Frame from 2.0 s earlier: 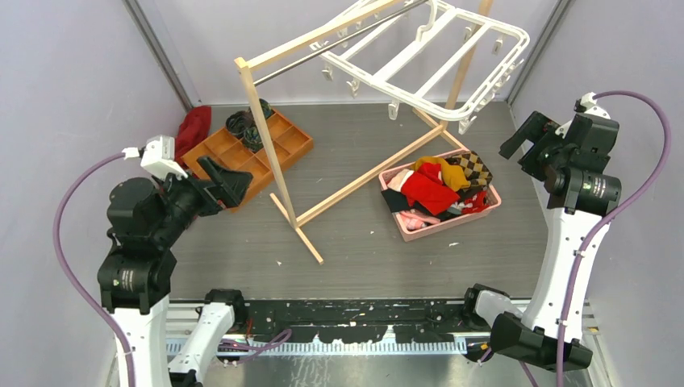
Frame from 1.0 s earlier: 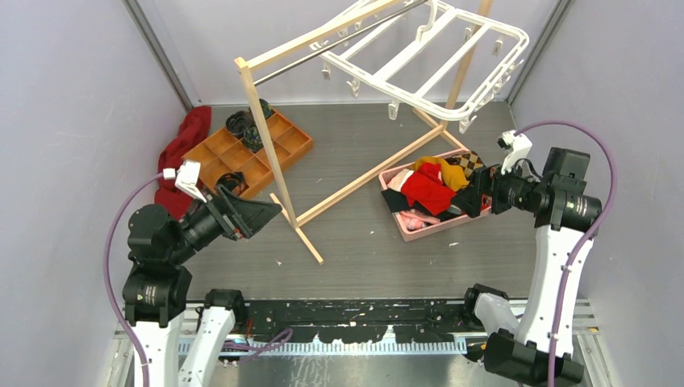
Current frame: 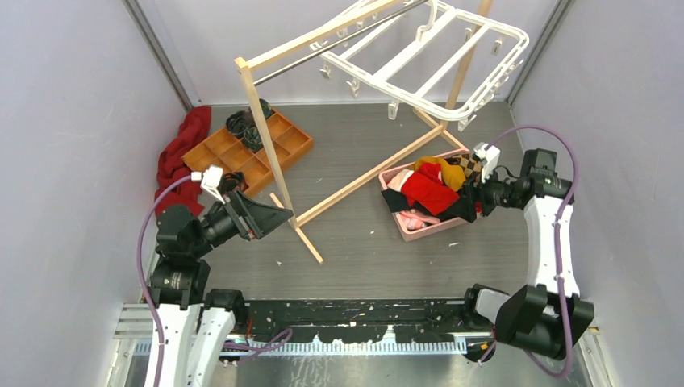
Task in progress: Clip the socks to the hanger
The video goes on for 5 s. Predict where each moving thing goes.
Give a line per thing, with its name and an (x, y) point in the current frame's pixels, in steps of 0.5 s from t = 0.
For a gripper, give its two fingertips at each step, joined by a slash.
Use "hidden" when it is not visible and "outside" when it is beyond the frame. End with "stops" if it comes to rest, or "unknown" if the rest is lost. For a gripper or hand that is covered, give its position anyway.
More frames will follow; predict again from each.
red Santa sock: (424, 190) (424, 190) (427, 188) (433, 185) (439, 183) (451, 179) (461, 179) (458, 178) (443, 198) (431, 215) (430, 218)
robot's left gripper: (281, 210)/(292, 209) (283, 204)/(293, 202) (283, 202)/(292, 200) (327, 223)/(335, 235) (383, 238)/(401, 259) (389, 223)/(406, 250) (381, 220)/(399, 245) (380, 219)/(397, 242) (379, 213)/(396, 243) (393, 212)/(408, 238) (411, 214)/(422, 234)
robot's right gripper: (447, 210)/(460, 197) (441, 201)/(452, 189) (444, 200)/(444, 200) (460, 179)/(460, 179) (462, 177)/(462, 177) (471, 164)/(471, 164) (475, 155)/(475, 155) (467, 154)/(467, 154) (448, 188)/(448, 188) (439, 208)/(439, 207) (438, 210)/(438, 210)

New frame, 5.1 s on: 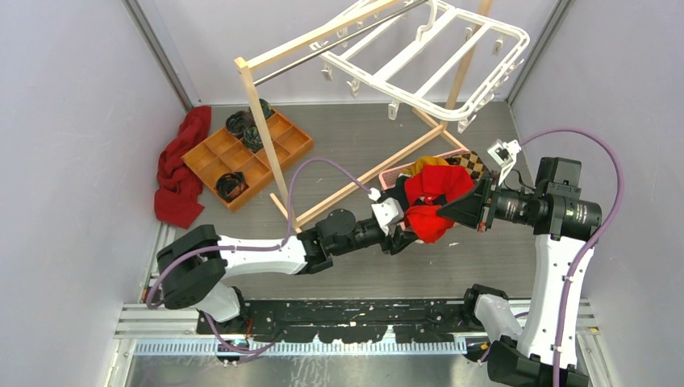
red Santa sock: (430, 218) (424, 226) (414, 243) (414, 242) (417, 237) (422, 231) (425, 235) (426, 233) (429, 233) (429, 221) (427, 221)
robot's left gripper: (415, 217)/(422, 233) (417, 232)/(417, 233) (409, 237)/(409, 237) (405, 238)/(405, 237) (411, 228)/(411, 227) (417, 225)/(417, 224) (422, 228)/(422, 226) (424, 229)/(425, 223) (411, 235)/(416, 224) (401, 237)/(405, 257) (396, 204)/(399, 254)
robot's right gripper: (438, 210)/(438, 210) (440, 201)/(440, 201) (442, 190)/(453, 196) (436, 236)/(449, 207) (430, 257)/(435, 217) (433, 253)/(435, 226) (433, 241)/(434, 237) (435, 237)/(435, 237) (443, 218)/(443, 218) (443, 207)/(443, 207) (441, 208)/(441, 208)

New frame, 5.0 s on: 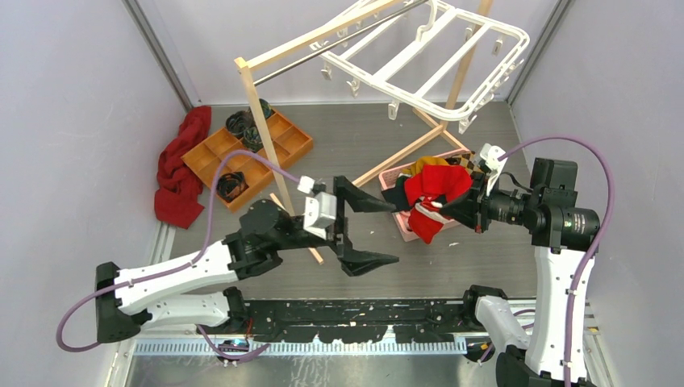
red Santa sock: (427, 221) (426, 221) (426, 221) (426, 221) (422, 230) (417, 236) (411, 241) (407, 240) (399, 224) (399, 214) (405, 210)
robot's left gripper: (396, 208)/(399, 257) (382, 199)/(358, 275) (399, 212)/(363, 286) (392, 213)/(358, 284) (397, 211)/(398, 261) (408, 213)/(411, 247) (417, 227)/(417, 233) (411, 226)/(411, 227) (400, 209)/(401, 210) (403, 192)/(404, 193) (410, 195)/(410, 196)
robot's right gripper: (441, 208)/(441, 208) (440, 208)/(440, 208) (440, 209)/(440, 209) (440, 208)/(440, 208) (438, 219)/(438, 219) (433, 228)/(433, 228) (431, 230)/(431, 230) (431, 223)/(436, 210) (445, 170)/(462, 152) (446, 185)/(462, 164) (435, 216)/(446, 187)

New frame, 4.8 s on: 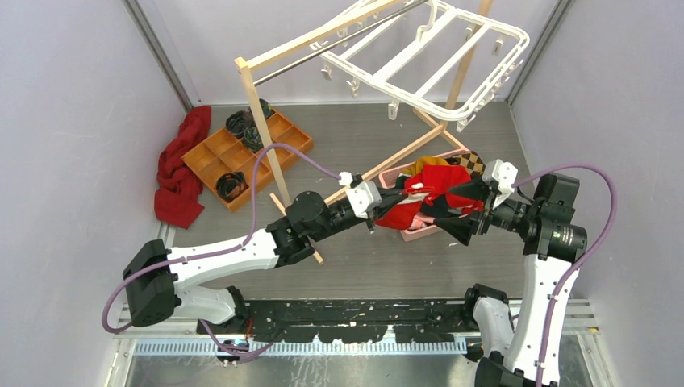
red Santa sock: (403, 210) (410, 210) (416, 210) (422, 211) (426, 205) (429, 198) (424, 191) (420, 187) (417, 169) (415, 121) (419, 100)
robot's left gripper: (408, 193)/(408, 194) (416, 201)/(416, 202) (420, 197)/(421, 198) (424, 195)/(425, 196) (426, 191)/(428, 195) (412, 180)/(422, 204) (405, 155)/(413, 191) (421, 163)/(427, 190) (428, 167)/(428, 168) (414, 108)/(415, 109) (415, 76)/(415, 77)
robot's right gripper: (435, 218)/(448, 189) (435, 212)/(442, 187) (433, 215)/(437, 196) (437, 202)/(438, 197) (441, 192)/(442, 190) (445, 186)/(446, 185) (441, 173)/(441, 172) (437, 170)/(437, 169) (436, 172)/(438, 165) (449, 116)/(460, 75) (455, 96)/(456, 57)

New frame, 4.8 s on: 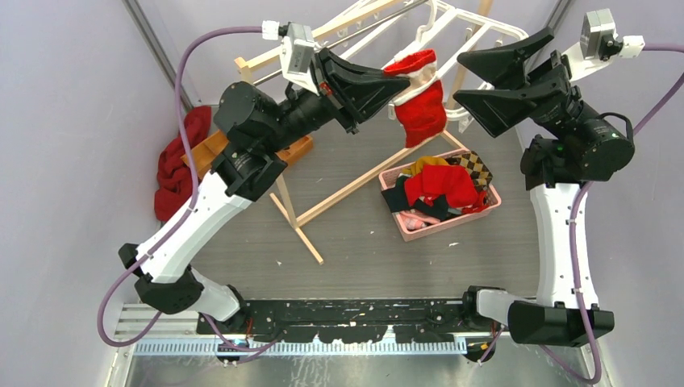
red Santa sock: (418, 98) (421, 104) (425, 109) (428, 122) (433, 169) (438, 216) (448, 208) (451, 203) stops
robot's left gripper: (409, 76)/(409, 78) (431, 85)/(432, 86) (431, 82)/(432, 83) (433, 83)/(433, 84) (388, 127)/(401, 155) (397, 148)/(413, 176) (421, 138)/(444, 163) (436, 138)/(467, 160) (447, 128)/(477, 148) (450, 109)/(481, 126) (456, 107)/(484, 121)
robot's right gripper: (457, 90)/(460, 54) (448, 98)/(446, 64) (445, 88)/(444, 71) (442, 80)/(442, 79) (432, 154)/(432, 153) (439, 193)/(439, 193) (449, 185)/(449, 185) (450, 176)/(451, 176) (451, 170)/(451, 170) stops

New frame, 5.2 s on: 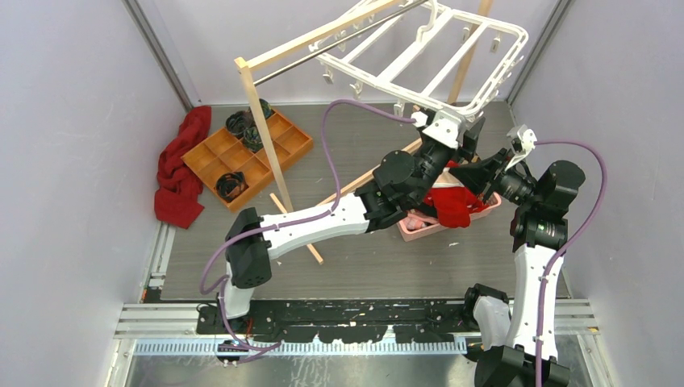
red Santa sock: (451, 202) (451, 200) (451, 197) (451, 197) (451, 195) (449, 186) (447, 172) (446, 159) stops
white plastic clip hanger: (422, 57) (422, 56) (422, 57) (422, 57) (422, 56) (427, 53) (433, 47) (439, 42) stops
robot's left gripper: (457, 104)/(484, 117) (459, 106)/(485, 117) (460, 104)/(486, 113) (462, 102)/(486, 111) (471, 106)/(480, 109) (462, 87)/(471, 89) (450, 83)/(457, 83) stops
robot's right gripper: (452, 168)/(452, 168) (452, 167)/(452, 167) (451, 166)/(452, 166) (451, 166)/(452, 165) (451, 165)/(451, 165) (452, 155)/(452, 155) (457, 135)/(457, 135) (462, 123)/(462, 123) stops

